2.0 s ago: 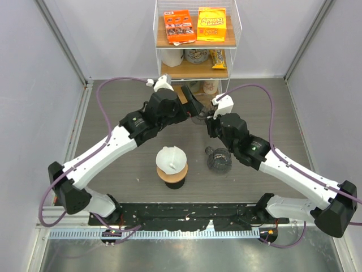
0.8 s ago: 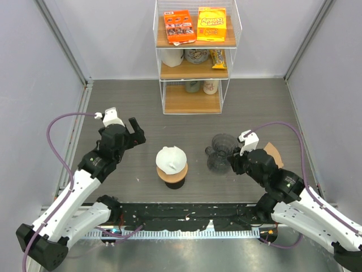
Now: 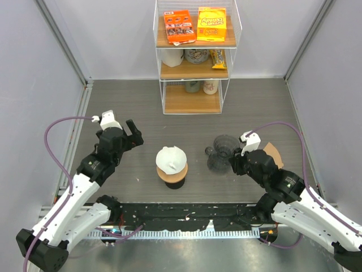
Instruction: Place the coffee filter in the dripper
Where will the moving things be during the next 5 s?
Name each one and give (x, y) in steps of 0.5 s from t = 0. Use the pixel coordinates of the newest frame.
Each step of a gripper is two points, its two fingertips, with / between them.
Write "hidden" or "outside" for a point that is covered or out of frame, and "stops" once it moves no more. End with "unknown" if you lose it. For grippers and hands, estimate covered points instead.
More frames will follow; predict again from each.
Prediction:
brown paper coffee filter: (271, 158) (271, 158) (271, 158) hidden (271, 158) (271, 158) (271, 157) (271, 157) (270, 156) (270, 153) (266, 142)
robot's right gripper: (229, 159)/(234, 158) (226, 161)/(236, 158) (226, 162)/(240, 158) (228, 156)/(247, 154) (245, 130)/(266, 137) (264, 144)/(282, 155) (267, 149)/(283, 160) (263, 151)/(279, 162) (266, 151)/(273, 157) (267, 152)/(269, 154) (265, 145)/(266, 146)

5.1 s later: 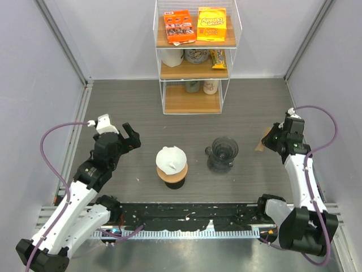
brown paper coffee filter: (265, 139) (233, 132) (219, 140) (206, 148) (204, 150) (204, 149) (201, 144) (197, 142) (197, 149) (200, 156) (203, 162)
robot's left gripper: (118, 140)/(137, 133) (125, 138)/(144, 134) (139, 138)/(156, 137) (171, 131)/(180, 139) (193, 140)/(199, 148) (198, 141)/(202, 145) (197, 139)/(198, 139) (188, 141)/(188, 141) (187, 151)/(187, 151) (184, 159)/(184, 160) (188, 160)/(188, 160)
robot's right gripper: (262, 140)/(264, 141) (233, 132)/(235, 131) (225, 130)/(227, 128) (205, 149)/(206, 146) (202, 151)/(203, 148) (201, 150)/(202, 147) (200, 153)/(210, 136) (208, 153)/(218, 142) (201, 154)/(204, 138) (208, 167)/(210, 144) (203, 168)/(203, 154)

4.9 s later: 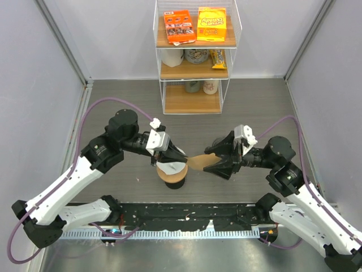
brown paper coffee filter: (204, 162) (201, 164) (200, 149) (206, 138) (203, 124) (209, 121) (209, 119) (208, 119) (205, 129) (202, 136) (198, 137)
robot's left gripper: (188, 160)/(188, 161) (189, 158)/(189, 159) (187, 134)/(190, 159) (194, 133)/(198, 151) (204, 131)/(207, 140) (202, 125)/(206, 131) (205, 126)/(208, 128) (207, 127)/(207, 127) (197, 135)/(197, 135) (197, 141)/(197, 141) (192, 142)/(192, 142)
robot's right gripper: (204, 168)/(204, 152) (202, 164)/(202, 163) (206, 152)/(206, 152) (212, 142)/(212, 141) (210, 128)/(210, 127) (215, 125)/(215, 125) (217, 123)/(217, 123) (213, 125)/(213, 125) (222, 134)/(234, 128) (214, 145)/(230, 138) (215, 150)/(227, 137)

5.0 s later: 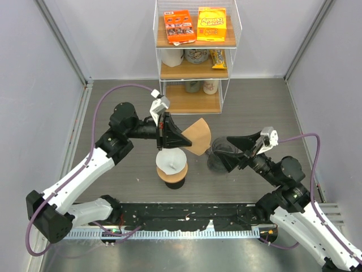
brown paper coffee filter: (197, 137) (197, 138) (197, 139) (199, 143) (199, 148) (199, 150) (201, 148) (203, 143) (206, 139) (214, 133) (222, 129)
robot's left gripper: (192, 142)/(192, 143) (192, 143)/(192, 143) (192, 144)/(192, 145) (193, 146)/(193, 146) (195, 150)/(194, 150) (195, 152)/(195, 152) (195, 152)/(195, 152) (196, 152)/(196, 152) (198, 148)/(197, 150) (186, 128)/(198, 141) (194, 130)/(211, 142)
robot's right gripper: (214, 150)/(226, 137) (208, 147)/(219, 135) (207, 147)/(218, 134) (203, 150)/(210, 135) (198, 150)/(203, 135) (198, 150)/(200, 138) (198, 144)/(198, 143) (199, 147)/(199, 146) (203, 146)/(203, 146) (215, 129)/(216, 128) (224, 130)/(224, 130)

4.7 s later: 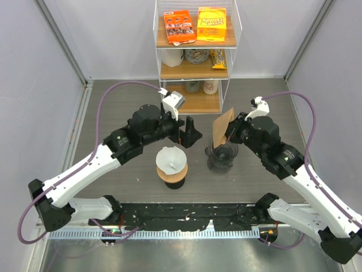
brown paper coffee filter: (223, 128) (222, 130) (222, 131) (221, 131) (217, 133) (214, 133) (213, 132) (215, 133) (217, 135) (215, 138) (219, 141)
robot's left gripper: (185, 123)/(202, 135) (201, 131)/(219, 144) (203, 130)/(221, 142) (197, 127)/(217, 137) (197, 121)/(215, 130) (198, 123)/(209, 128) (200, 124)/(202, 124) (198, 125)/(203, 127) (198, 126)/(217, 139) (176, 124)/(194, 137) (159, 126)/(177, 133)
robot's right gripper: (222, 127)/(223, 127) (222, 130)/(222, 130) (219, 131)/(219, 131) (217, 132)/(218, 132) (214, 132)/(214, 132) (214, 132)/(214, 132) (217, 133)/(218, 133) (221, 135)/(221, 135) (221, 135)/(221, 135) (227, 145)/(227, 145) (234, 150)/(234, 150)

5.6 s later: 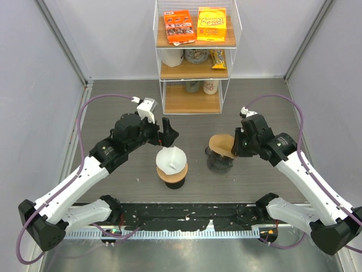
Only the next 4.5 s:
robot's left gripper: (159, 127)/(178, 133) (160, 127)/(178, 132) (157, 127)/(176, 131) (146, 128)/(165, 131) stops
robot's right gripper: (232, 151)/(236, 151) (231, 148)/(240, 148) (234, 141)/(242, 140) (225, 144)/(229, 143) (224, 146)/(228, 146) (222, 150)/(226, 149) (222, 151)/(230, 150) (222, 151)/(230, 149) (221, 152)/(228, 150) (221, 153)/(227, 152)

